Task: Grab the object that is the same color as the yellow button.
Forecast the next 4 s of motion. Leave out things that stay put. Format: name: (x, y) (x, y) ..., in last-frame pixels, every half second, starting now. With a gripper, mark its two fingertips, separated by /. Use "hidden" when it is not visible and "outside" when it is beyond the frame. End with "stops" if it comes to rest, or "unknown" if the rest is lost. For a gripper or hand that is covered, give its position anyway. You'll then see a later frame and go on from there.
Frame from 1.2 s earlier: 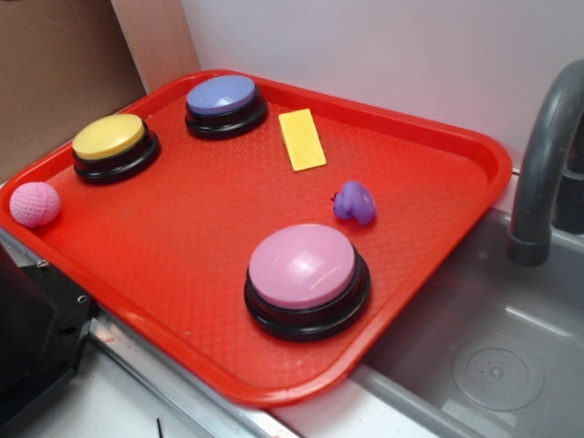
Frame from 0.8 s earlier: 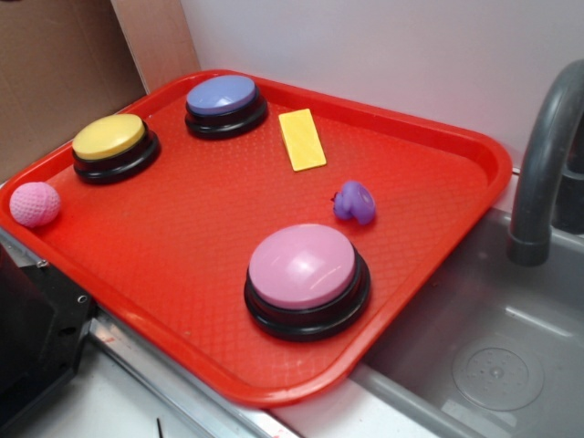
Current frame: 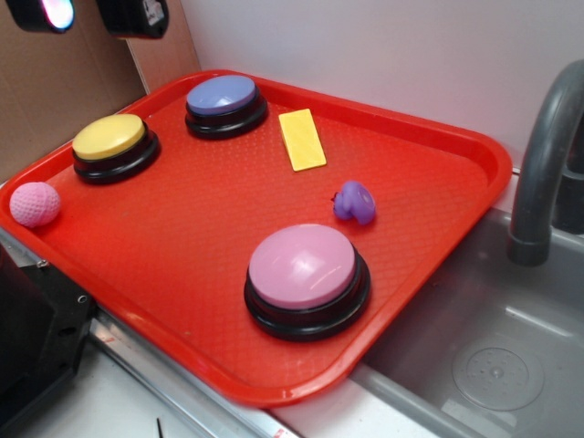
yellow wedge block: (302, 140) (302, 140) (302, 140) (302, 140) (304, 139) (307, 138) (311, 137) (277, 130) (256, 126)
robot's right gripper: (69, 32)/(144, 34) (92, 74)/(171, 77) (173, 79)/(248, 77) (213, 104)/(285, 86) (225, 107)/(294, 93) (268, 117)/(334, 108) (293, 143)/(355, 139) (285, 149)/(331, 150) (210, 95)/(259, 99)

